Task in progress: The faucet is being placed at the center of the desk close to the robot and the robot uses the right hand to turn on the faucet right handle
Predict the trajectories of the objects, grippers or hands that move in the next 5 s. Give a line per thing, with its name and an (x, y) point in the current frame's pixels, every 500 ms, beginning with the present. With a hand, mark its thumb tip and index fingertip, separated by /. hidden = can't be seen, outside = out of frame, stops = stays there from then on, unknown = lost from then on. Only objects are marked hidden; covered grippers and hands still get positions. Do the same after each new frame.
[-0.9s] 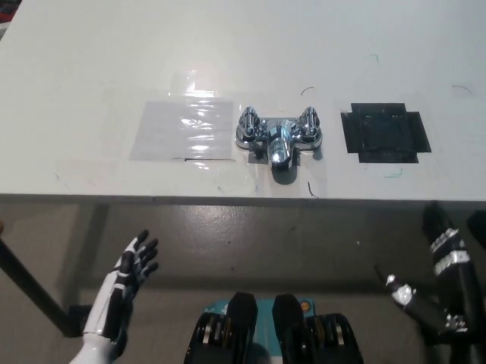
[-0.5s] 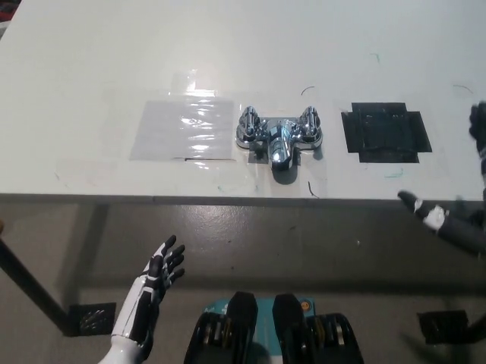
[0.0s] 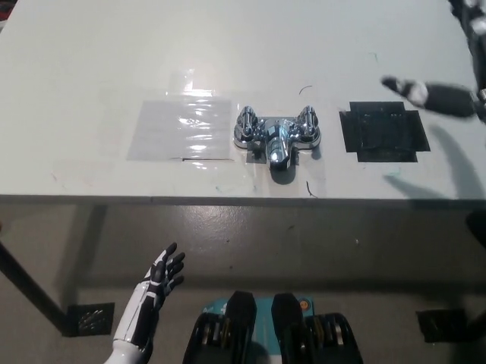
left robot hand: (161, 262)/(175, 244) (156, 268)/(169, 248) (152, 272)/(165, 248) (151, 272)/(164, 248) (152, 271)/(165, 246) (152, 268)/(165, 243) (153, 265)/(166, 241) (153, 263)/(165, 239) (153, 260)/(165, 236) stops
right robot hand: (383, 80)/(450, 0) (304, 73)/(327, 0) (292, 83)/(289, 14) (298, 98)/(289, 33) (304, 109)/(297, 50) (304, 115)/(299, 57) (304, 122)/(298, 66) (309, 125)/(298, 79) (307, 128)/(304, 86) (306, 128)/(312, 84) (310, 127)/(322, 80)

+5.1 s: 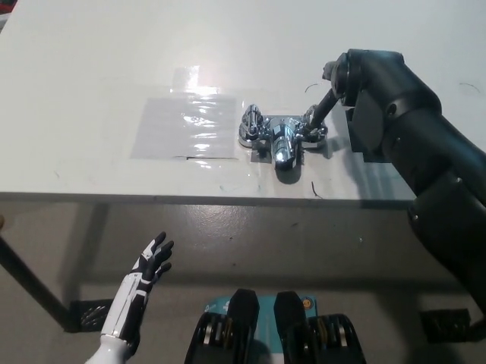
chrome faucet lever handle: (317, 118) (328, 115) (330, 107) (334, 105) (323, 106) (327, 107) stops
left robot hand: (152, 258)/(164, 233) (152, 256)/(163, 231) (152, 257)/(164, 232) (151, 258)/(163, 233) (152, 261)/(164, 236) (153, 256)/(166, 231) (161, 223)/(173, 199) (166, 193)/(178, 169) (163, 216)/(175, 193) (156, 239)/(168, 215) (149, 256)/(163, 233)
right robot hand: (312, 127)/(324, 79) (327, 126)/(349, 79) (341, 118)/(355, 76) (402, 74)/(408, 28) outside (426, 41)/(484, 0) (374, 157)/(406, 71) (374, 210)/(427, 89) (346, 296)/(389, 219) (352, 322)/(396, 256) (359, 310)/(404, 252)

